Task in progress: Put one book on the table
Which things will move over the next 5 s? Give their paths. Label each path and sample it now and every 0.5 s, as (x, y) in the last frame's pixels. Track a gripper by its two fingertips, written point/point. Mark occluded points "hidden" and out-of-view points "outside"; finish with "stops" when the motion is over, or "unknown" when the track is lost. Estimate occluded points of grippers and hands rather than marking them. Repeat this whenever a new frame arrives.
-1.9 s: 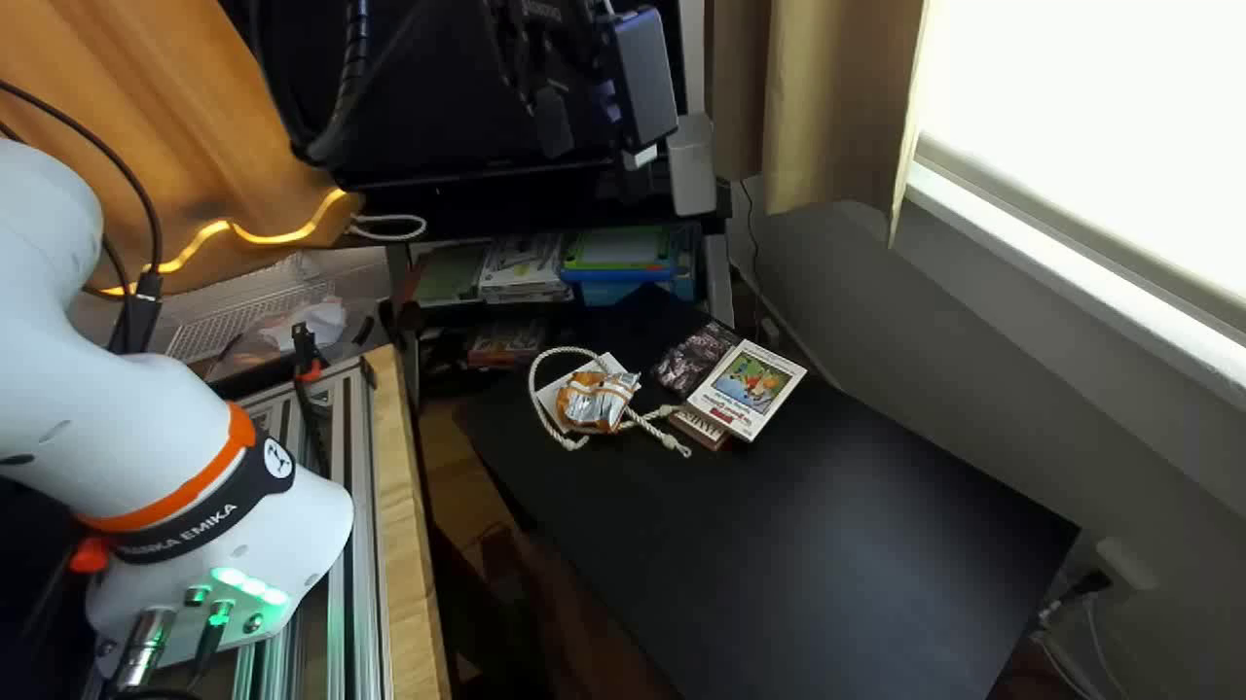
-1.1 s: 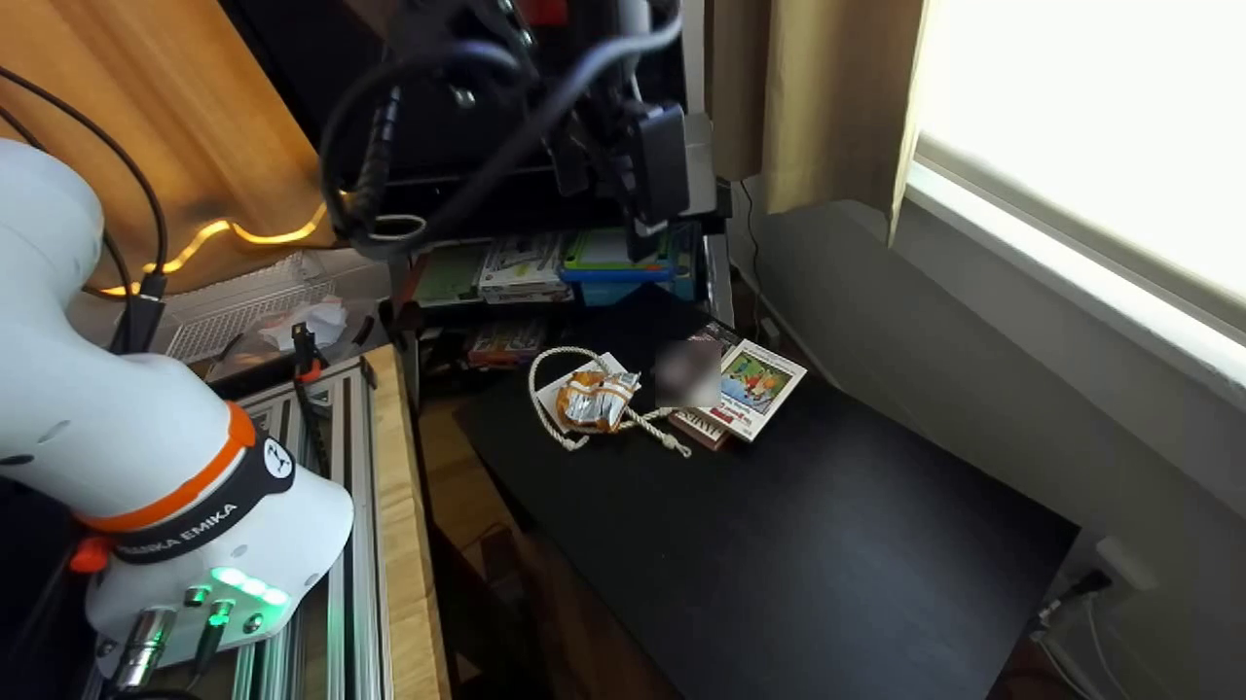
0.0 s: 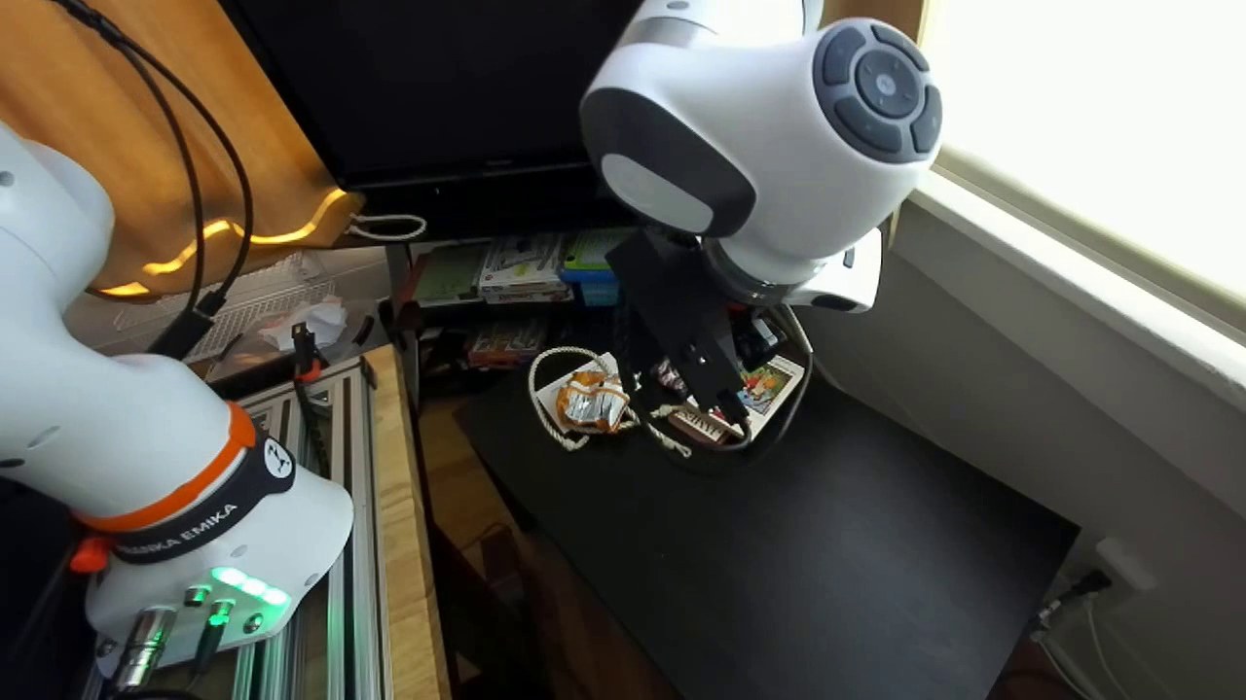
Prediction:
gripper: (725, 351)/(681, 286) (761, 367)/(718, 307) (768, 373)/(725, 314) (774, 383)/(734, 325) (771, 402)/(738, 351) (761, 422)/(733, 374) (757, 438)/(733, 391) (757, 448)/(735, 402) (751, 445)/(730, 399) (768, 452)/(744, 406) (764, 444)/(740, 399)

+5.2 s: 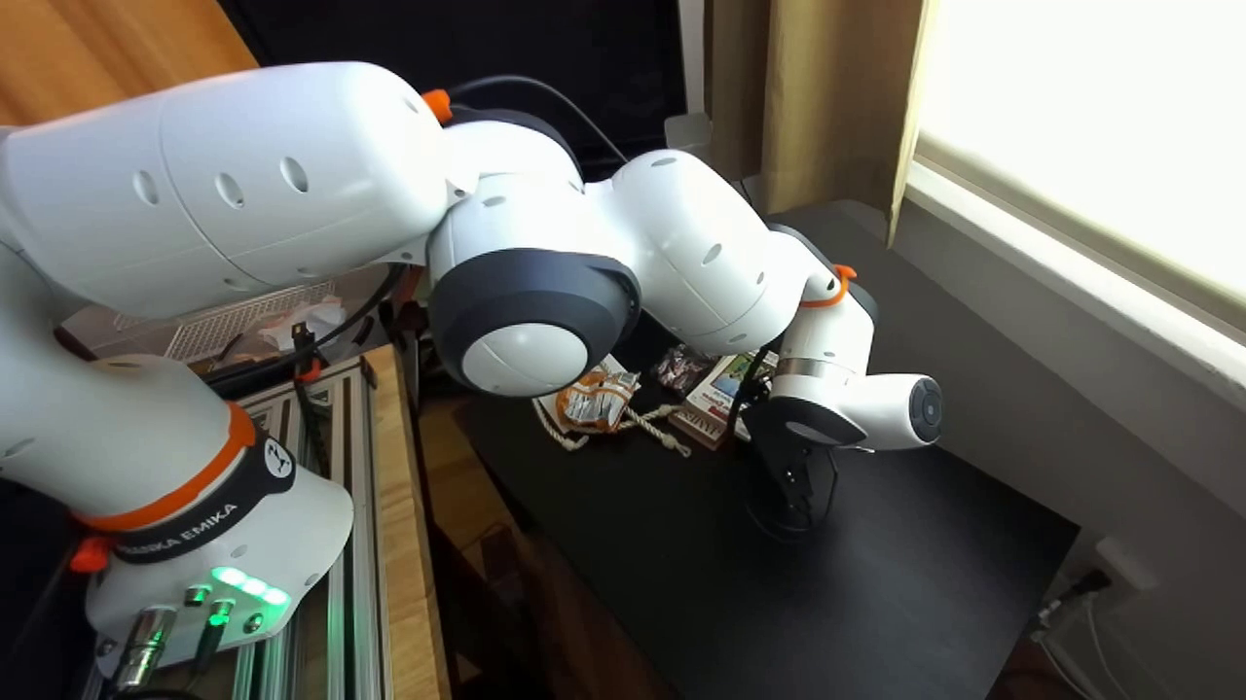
white book with colorful cover picture: (748, 389) (742, 385) (740, 383) (738, 381) (736, 381) (742, 384) (756, 393) (772, 414) (788, 445) (806, 461) (812, 469)
gripper: (756, 439)/(737, 404) (747, 442)/(732, 412) (747, 448)/(726, 402) (735, 439)/(720, 402) (730, 434)/(726, 423) (732, 437)/(731, 431) (746, 447)/(744, 441) (768, 469)/(765, 462) (787, 495)/(784, 489) (808, 516)/(805, 509) (827, 530)/(812, 503)

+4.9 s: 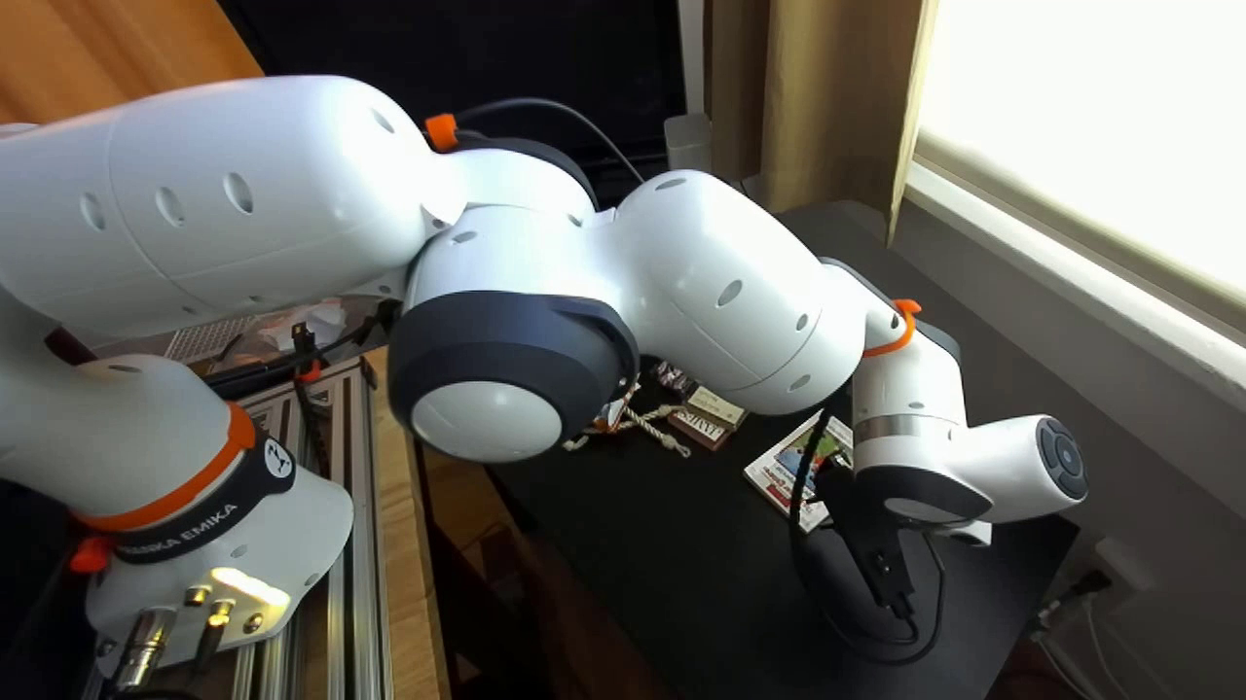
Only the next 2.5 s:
gripper: (823, 527)/(811, 506) (856, 531)/(824, 478) (887, 479)/(843, 428) (886, 436)/(838, 390) (875, 403)/(820, 364) (873, 375)/(812, 342)

